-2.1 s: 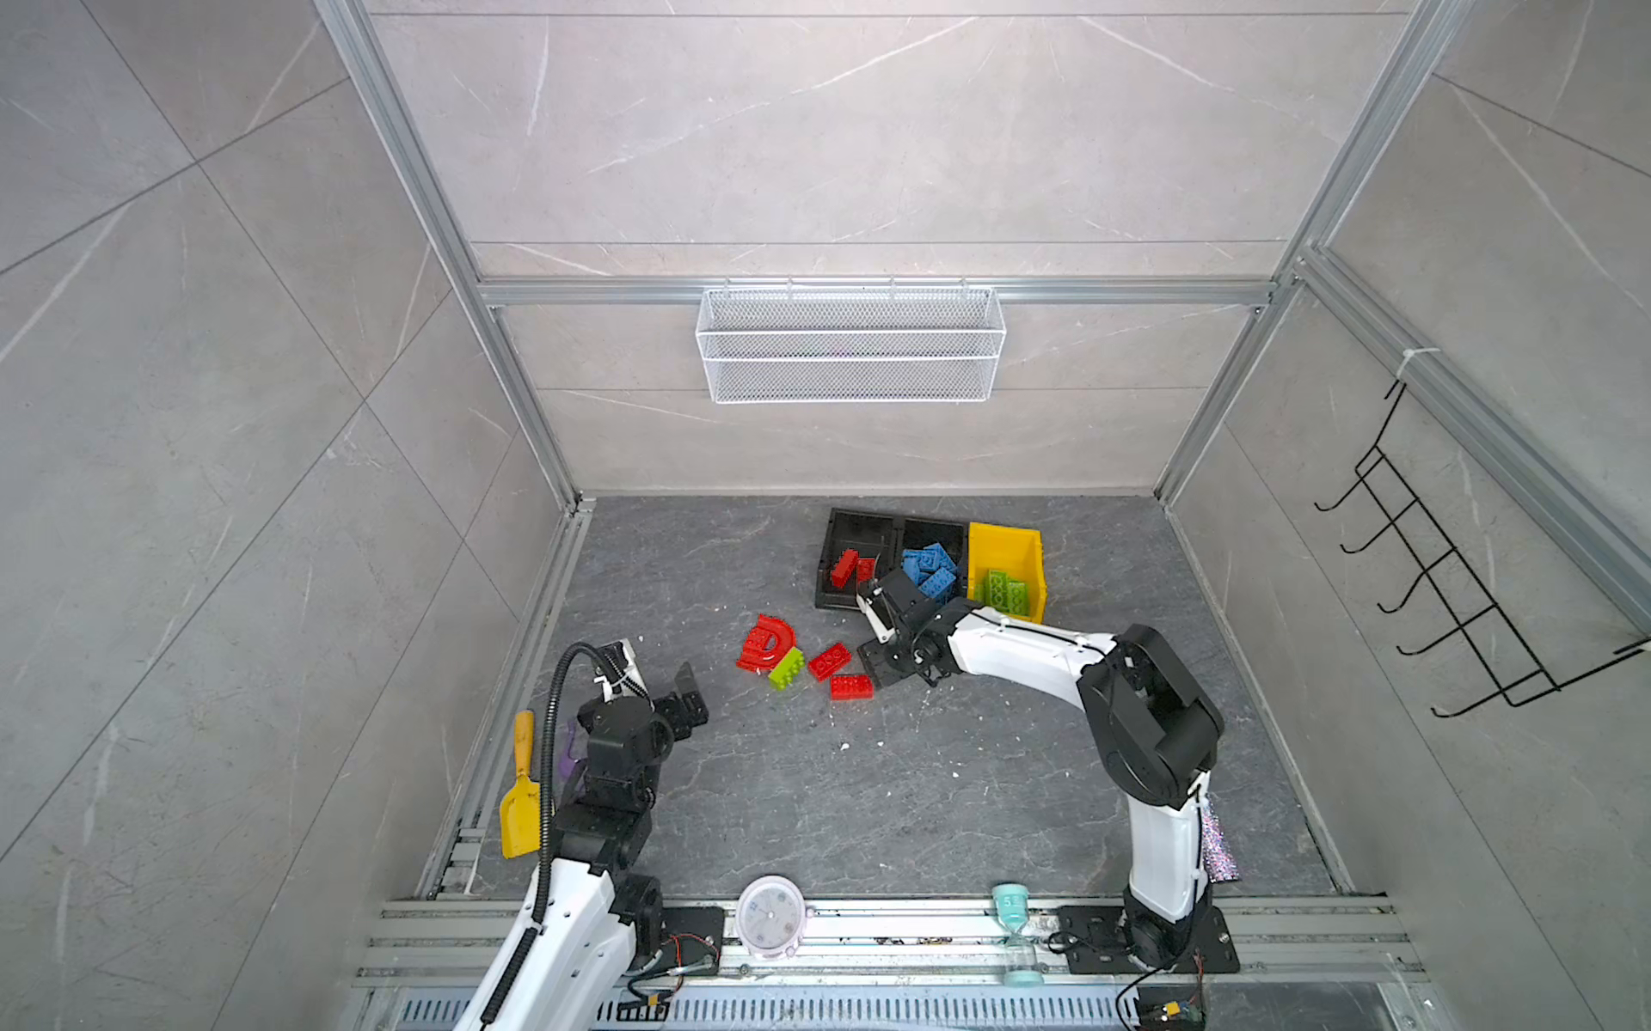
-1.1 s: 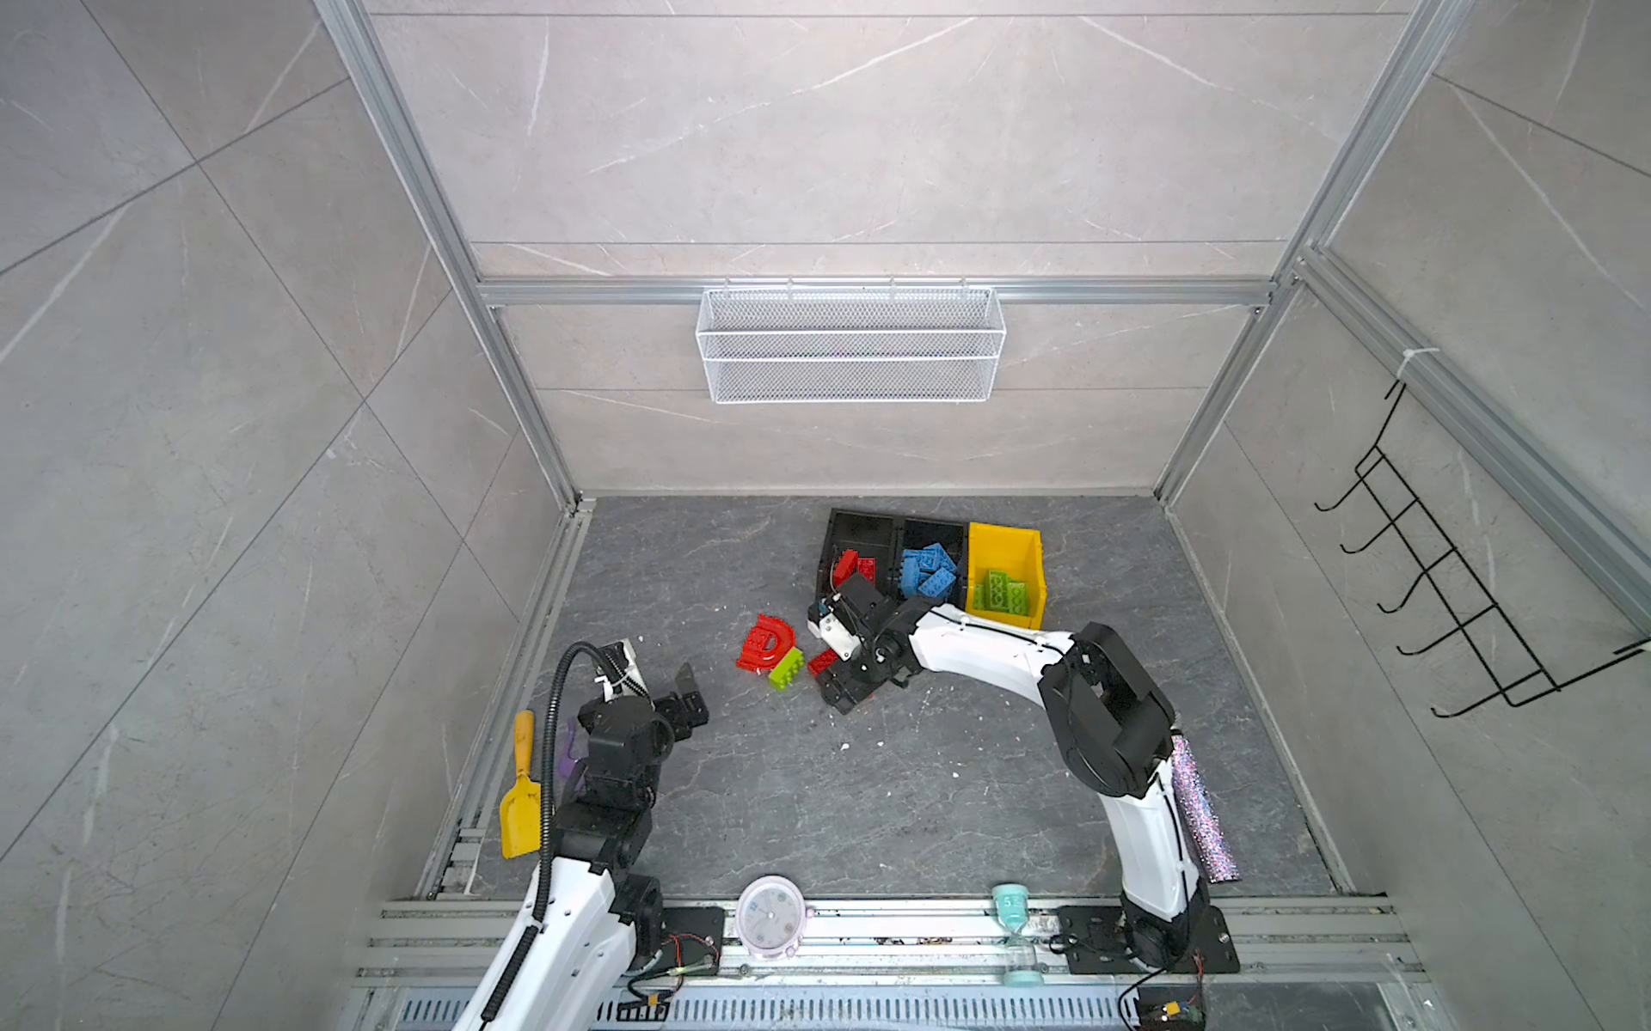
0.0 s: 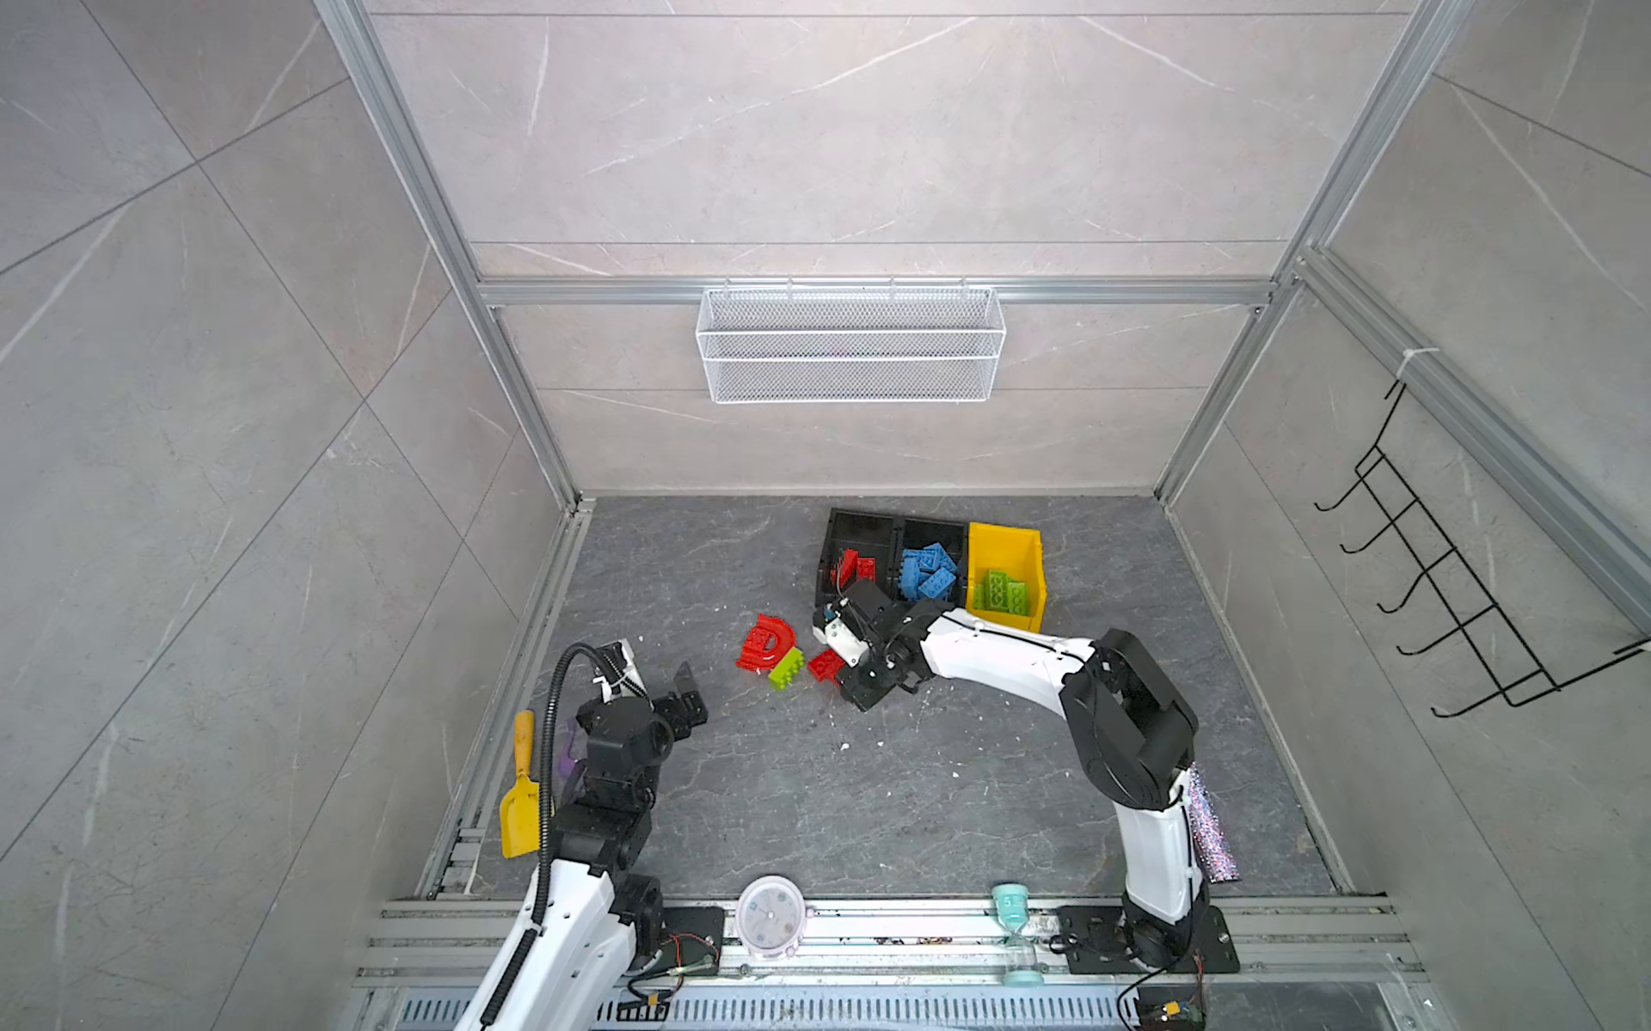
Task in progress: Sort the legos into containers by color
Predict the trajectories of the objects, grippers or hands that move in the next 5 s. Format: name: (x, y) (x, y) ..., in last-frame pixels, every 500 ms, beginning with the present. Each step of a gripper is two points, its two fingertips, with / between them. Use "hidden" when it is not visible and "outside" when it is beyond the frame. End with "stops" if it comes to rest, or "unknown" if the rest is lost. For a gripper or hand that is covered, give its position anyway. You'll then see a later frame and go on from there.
right gripper: (859, 706)/(843, 683) (864, 581)/(853, 562) (859, 572)/(848, 550) (854, 572)/(841, 546) (846, 673)/(825, 637) (825, 691)/(805, 655) (823, 693)/(800, 662) (828, 682)/(810, 656) (839, 636)/(822, 611) (852, 577)/(837, 552) (853, 590)/(836, 561)

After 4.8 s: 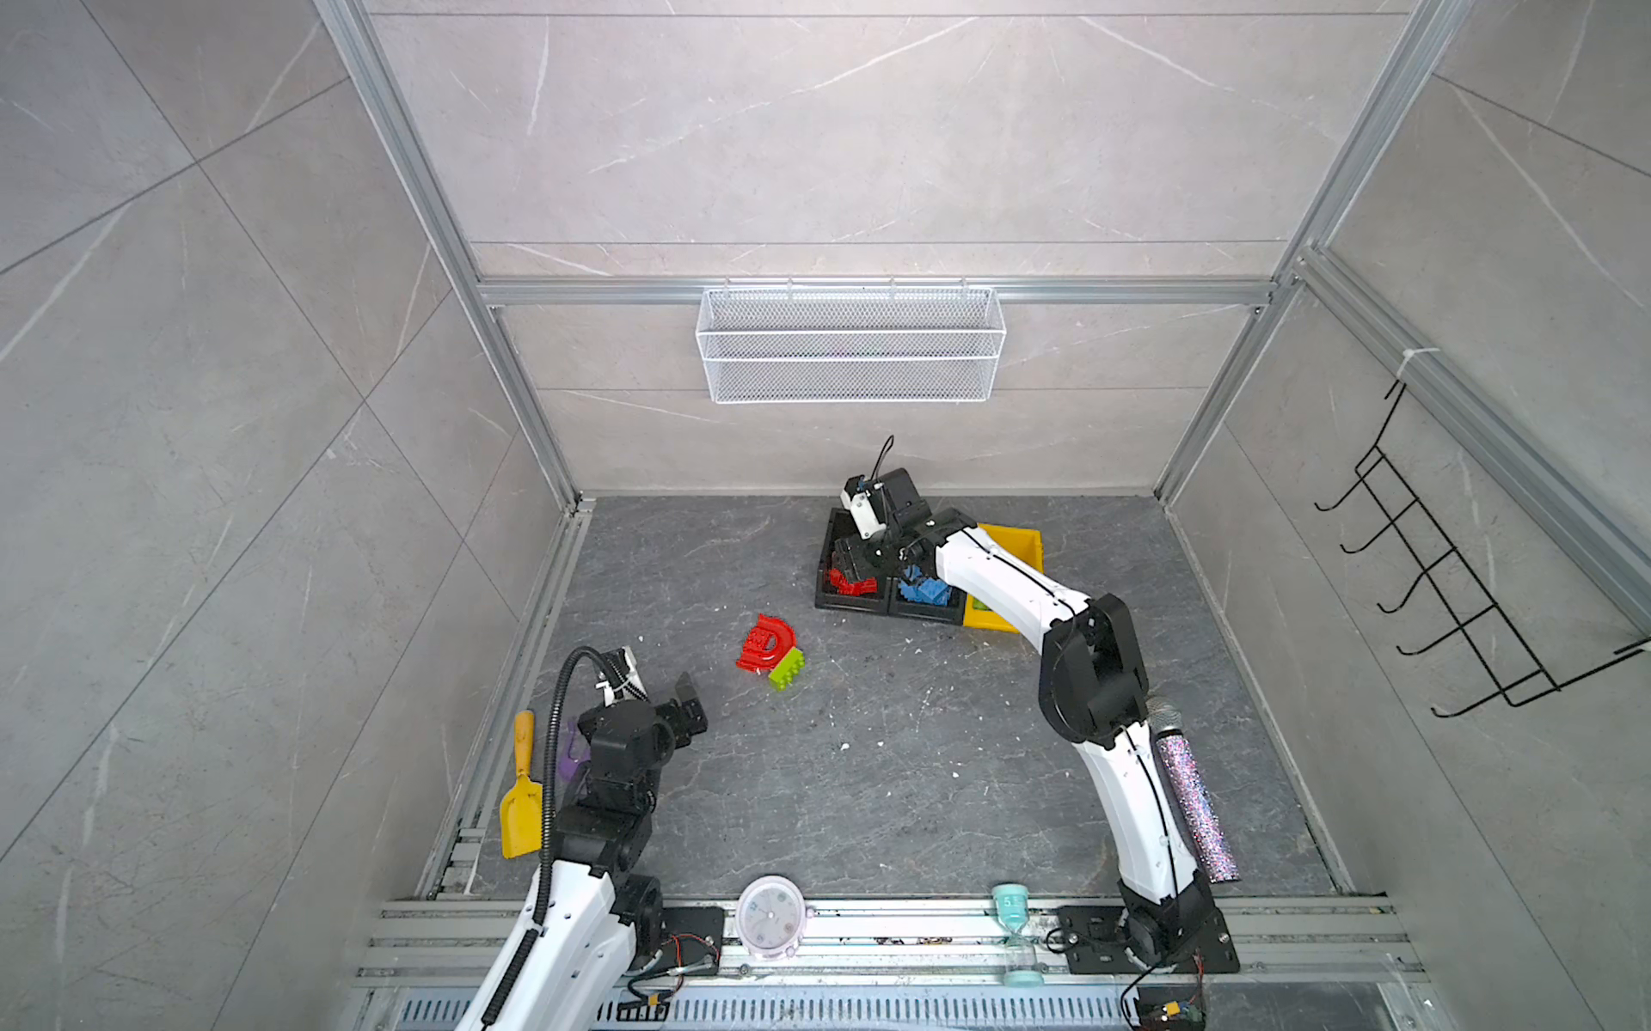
right gripper: (854, 577)/(838, 549) (850, 615)/(831, 584) (846, 652)/(823, 619) (812, 695)/(783, 663) (787, 713)/(758, 683) (788, 710)/(762, 684) (816, 701)/(795, 678) (937, 616)/(926, 590) (988, 595)/(983, 570) (993, 598)/(990, 565) (922, 618)/(916, 585)

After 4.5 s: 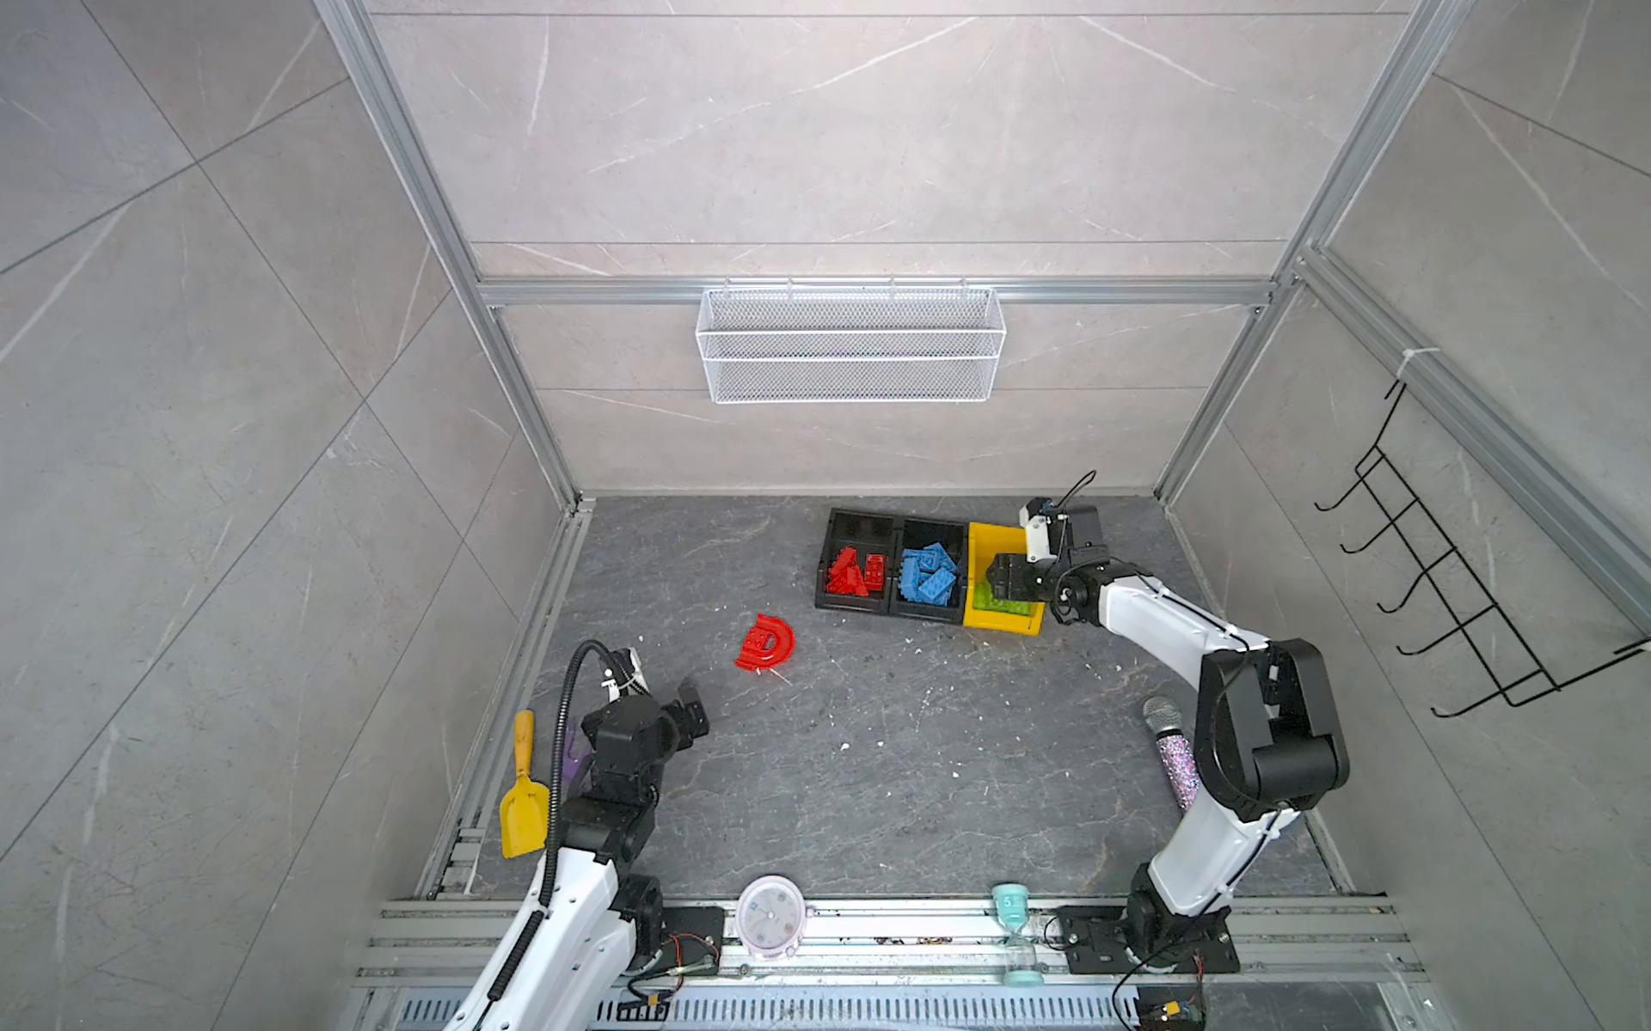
red arch lego piece: (766, 642) (765, 643) (764, 644) (764, 644) (776, 653) (789, 662) (789, 662) (795, 662) (800, 662) (802, 660) (802, 617)
right gripper: (993, 598)/(991, 564) (922, 618)/(916, 585) (850, 637)/(841, 606) (779, 657)/(766, 626) (775, 660)/(761, 625) (771, 662)/(756, 624) (766, 670)/(751, 632) (769, 678)/(756, 644) (764, 680)/(743, 644) (771, 675)/(753, 642) (786, 631)/(769, 602)

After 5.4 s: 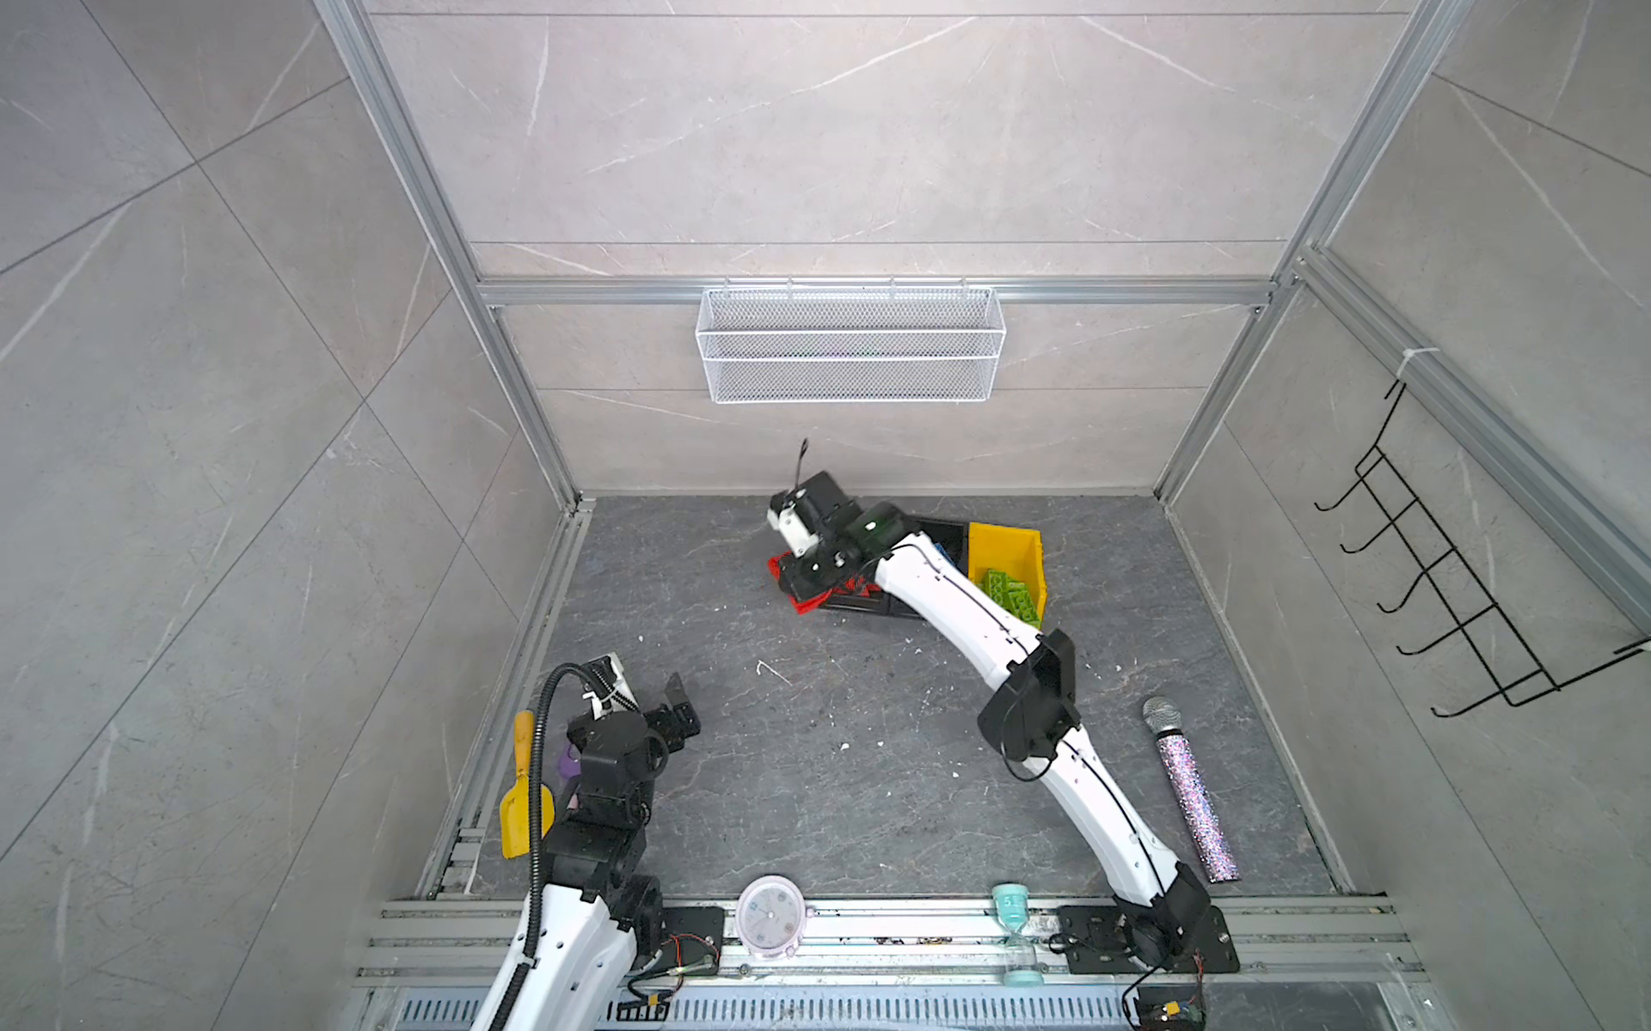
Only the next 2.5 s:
red arch lego piece: (802, 583) (843, 536) (854, 562) stops
left gripper: (635, 683)/(676, 673) (632, 683)/(671, 673) (629, 683)/(666, 670) (650, 637)/(681, 631) (647, 650)/(678, 644) (645, 657)/(676, 652)
right gripper: (797, 595)/(782, 570) (849, 552)/(836, 526) (859, 552)/(843, 521) (1024, 495)/(983, 443) (1035, 596)/(1039, 579) (1042, 657)/(1073, 660)

